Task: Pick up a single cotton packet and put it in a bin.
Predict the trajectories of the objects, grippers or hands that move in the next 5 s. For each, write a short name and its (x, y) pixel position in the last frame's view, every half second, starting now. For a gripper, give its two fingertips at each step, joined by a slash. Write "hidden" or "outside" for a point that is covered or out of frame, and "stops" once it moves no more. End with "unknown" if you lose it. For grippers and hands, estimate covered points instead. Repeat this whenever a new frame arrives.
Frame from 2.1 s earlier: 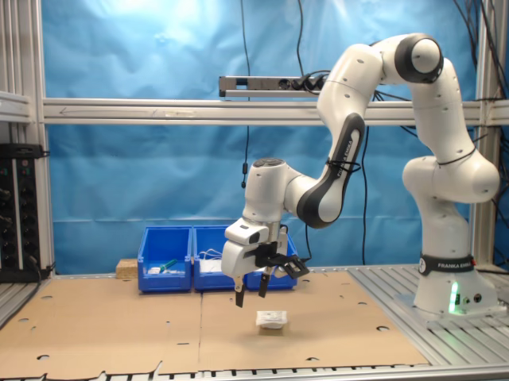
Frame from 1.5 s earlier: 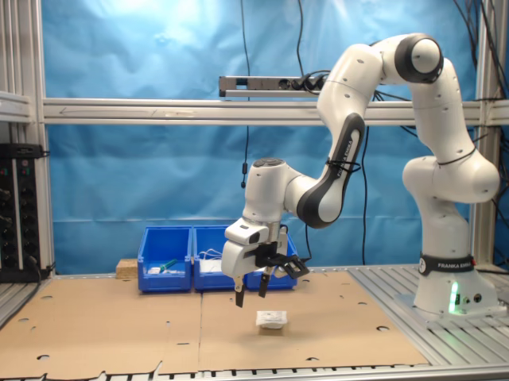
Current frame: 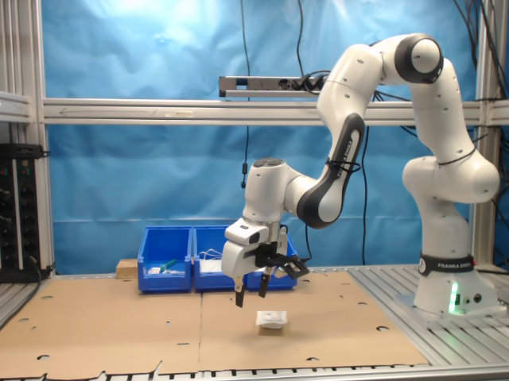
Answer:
gripper: (239, 305)/(261, 296) (239, 305)/(261, 296) (239, 305)/(261, 296) (241, 306)/(262, 297) (252, 306)/(272, 296) (267, 308)/(281, 296) (273, 312)/(282, 298) (277, 318)/(282, 302) (273, 318)/(275, 302) (276, 327)/(276, 310) (274, 332)/(274, 315)

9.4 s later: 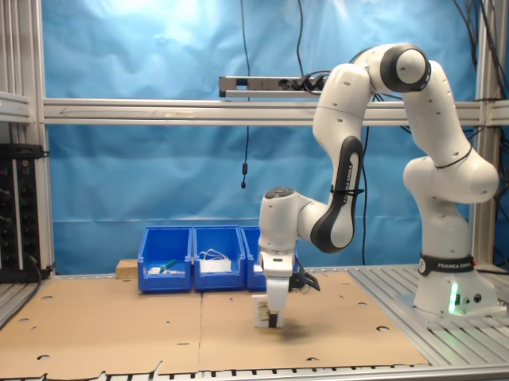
white cotton packet: (268, 311) (268, 311) (264, 304) (259, 295) (256, 262) (252, 229) (258, 223) (261, 214) (262, 208) stops
gripper: (272, 326)/(272, 324) (272, 326)/(272, 324) (272, 326)/(272, 324) (264, 312)/(264, 310) (254, 269)/(255, 267) (255, 244)/(256, 242) (261, 237)/(263, 236) (264, 227)/(266, 226) (266, 221)/(268, 220) stops

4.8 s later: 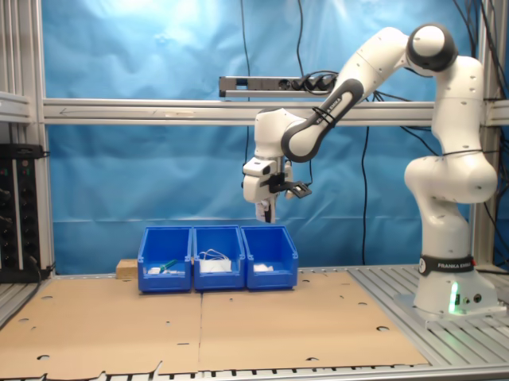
white cotton packet: (266, 208) (266, 208) (266, 208) (267, 235) (268, 263) (268, 269) stops

